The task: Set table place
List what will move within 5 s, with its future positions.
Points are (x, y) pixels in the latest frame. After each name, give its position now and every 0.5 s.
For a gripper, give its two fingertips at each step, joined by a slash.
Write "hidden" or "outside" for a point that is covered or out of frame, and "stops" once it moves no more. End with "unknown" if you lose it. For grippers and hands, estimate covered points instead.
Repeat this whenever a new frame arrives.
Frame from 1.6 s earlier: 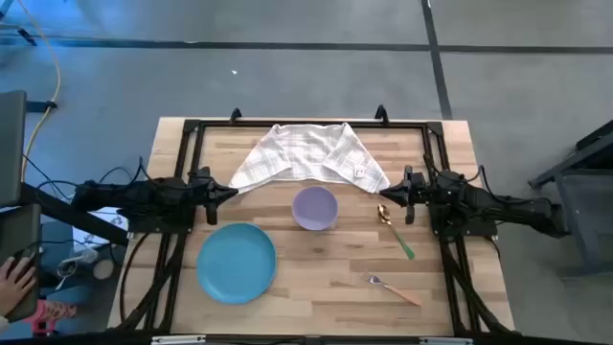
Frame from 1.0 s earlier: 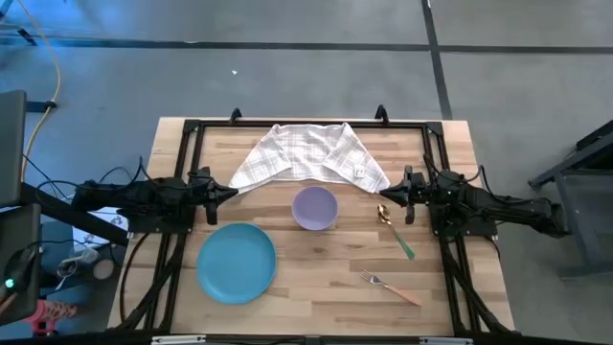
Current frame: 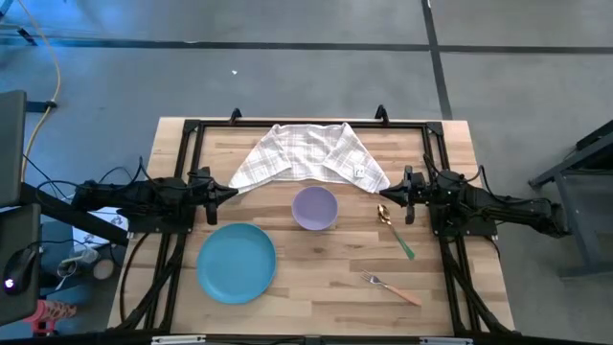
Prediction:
blue plate: (237, 263) (237, 263) (237, 263) (237, 263) (237, 263) (237, 263) (237, 263) (244, 268) (275, 263) (282, 262) (283, 262)
robot's left gripper: (238, 192)/(238, 192) (238, 189)/(238, 189) (235, 188)/(235, 188) (244, 180)/(244, 180) (249, 200)/(249, 200) (237, 237)/(237, 237) (225, 256)/(225, 256) (230, 263)/(230, 263) (261, 253)/(261, 253) (267, 247)/(267, 247) (250, 214)/(250, 214)
robot's right gripper: (379, 193)/(379, 193) (379, 193)/(379, 193) (379, 193)/(379, 193) (381, 187)/(381, 187) (387, 166)/(387, 166) (384, 139)/(384, 139) (365, 122)/(365, 122) (366, 123)/(366, 123) (366, 125)/(366, 125) (368, 141)/(368, 141) (341, 188)/(341, 188)

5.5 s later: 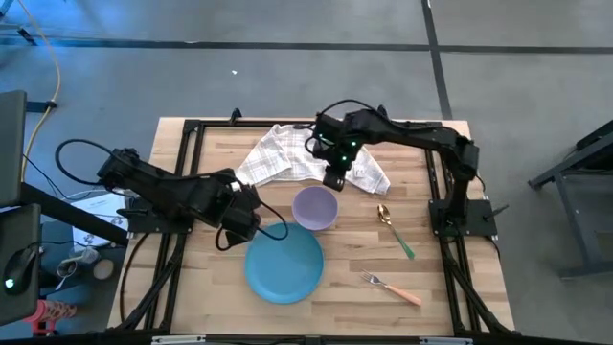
blue plate: (284, 263) (284, 263) (284, 263) (284, 264) (283, 265) (289, 266) (301, 248) (305, 231) stops
purple bowl: (314, 208) (314, 208) (315, 208) (321, 206) (338, 186) (349, 171) (351, 169) (351, 170) (351, 171) (342, 183) (325, 202)
robot's left gripper: (243, 205)/(243, 205) (241, 200)/(241, 200) (241, 199)/(241, 199) (242, 199)/(242, 199) (272, 231)/(272, 231) (273, 257)/(273, 257) (293, 226)/(293, 226) (295, 204)/(295, 204) (300, 198)/(300, 198) (247, 167)/(247, 167) (199, 148)/(199, 148)
robot's right gripper: (329, 182)/(329, 181) (329, 192)/(333, 184) (322, 199)/(326, 189) (327, 195)/(327, 195) (346, 170)/(346, 170) (365, 150)/(365, 150) (364, 152)/(364, 152) (364, 152)/(364, 152) (364, 152)/(364, 152) (354, 170)/(354, 170) (314, 204)/(314, 204)

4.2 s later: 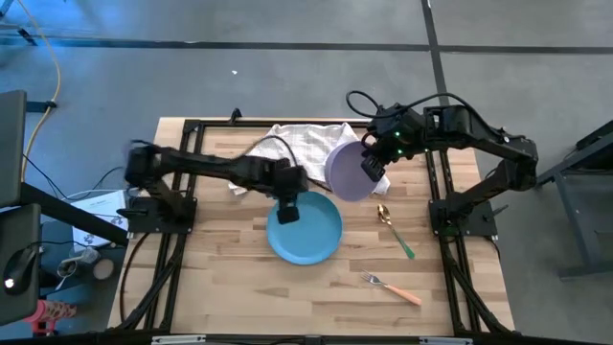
purple bowl: (351, 172) (335, 191) (319, 210) (303, 229) stops
gold spoon with green handle: (395, 231) (395, 231) (395, 231) (395, 231) (395, 231) (395, 231) (395, 231) (395, 231) (395, 231) (387, 224) (375, 212)
robot's left gripper: (295, 194)/(295, 194) (215, 153)/(215, 153) (201, 149)/(201, 149) (209, 152)/(209, 152) (209, 153)/(209, 153) (209, 153)/(209, 153) (209, 153)/(209, 153) (210, 152)/(210, 152) (211, 153)/(211, 153) (214, 154)/(214, 154) (222, 155)/(222, 155)
robot's right gripper: (363, 155)/(363, 155) (337, 188)/(337, 188) (312, 206)/(312, 206) (313, 213)/(313, 213) (313, 213)/(315, 211) (315, 204)/(318, 199) (342, 211)/(346, 206) (385, 250)/(391, 247) (391, 241)/(396, 239) (393, 233)/(398, 231) (390, 228)/(390, 228)

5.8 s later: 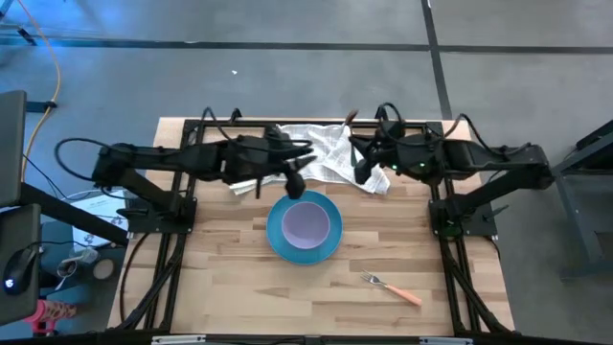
gold spoon with green handle: (351, 139) (337, 145) (336, 143) (335, 146) (318, 153) (288, 187) (284, 238) (284, 220) (282, 233) (284, 233) (288, 231)
robot's left gripper: (313, 149)/(316, 154) (338, 153)/(344, 167) (337, 144)/(345, 159) (340, 152)/(340, 154) (327, 157)/(327, 157) (279, 221)/(279, 221) (268, 254)/(268, 254) (269, 234)/(269, 234) (266, 244)/(266, 244) stops
robot's right gripper: (350, 137)/(350, 137) (336, 143)/(336, 142) (334, 142)/(334, 142) (333, 144)/(333, 144) (335, 159)/(337, 155) (367, 153)/(371, 147) stops

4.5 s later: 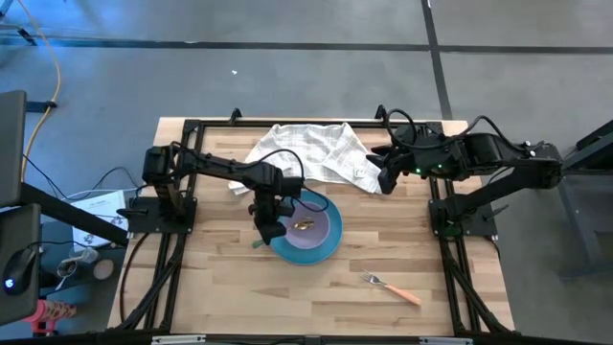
fork with peach handle: (392, 288) (392, 288) (392, 288) (392, 288) (392, 288) (392, 288) (392, 288) (392, 288) (392, 288) (392, 289) (386, 264)
robot's left gripper: (267, 245)/(267, 245) (269, 244)/(269, 245) (280, 235)/(282, 238) (280, 210)/(282, 219) (277, 183)/(277, 186) (220, 148)/(220, 148) (204, 149)/(204, 149) (225, 152)/(225, 152) (231, 156)/(231, 156) stops
robot's right gripper: (367, 156)/(371, 151) (367, 156)/(371, 151) (367, 156)/(371, 151) (368, 158)/(372, 153) (358, 183)/(358, 183) (346, 212)/(346, 212) (378, 247)/(378, 247) (403, 286)/(406, 283) (396, 294)/(405, 283) (392, 296)/(398, 289) (383, 271)/(383, 271)

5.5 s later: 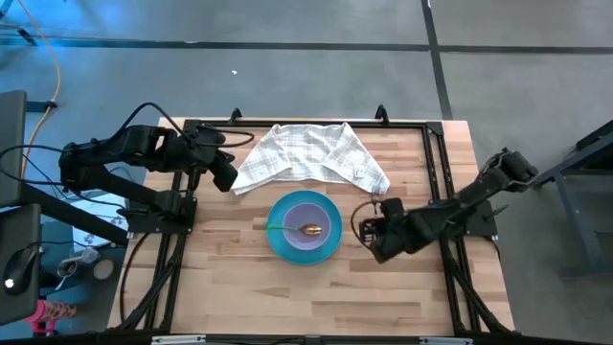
fork with peach handle: (377, 221) (348, 211) (329, 196) (325, 195) (322, 195) (322, 196) (315, 198) (283, 203) (250, 209) (244, 219) (246, 231)
robot's left gripper: (234, 158)/(234, 158) (237, 154)/(237, 154) (281, 163)/(282, 164) (312, 165)/(319, 177) (327, 164)/(334, 176) (328, 165)/(329, 166) (326, 166)/(326, 167) (312, 159)/(312, 159) (253, 174)/(253, 174) (248, 204)/(248, 204) (252, 208)/(252, 208)
robot's right gripper: (375, 224)/(375, 224) (344, 213)/(344, 213) (327, 201)/(327, 201) (321, 197)/(321, 197) (320, 198)/(321, 198) (321, 200)/(321, 200) (321, 200)/(321, 200) (320, 200)/(326, 195) (341, 186)/(346, 182) stops

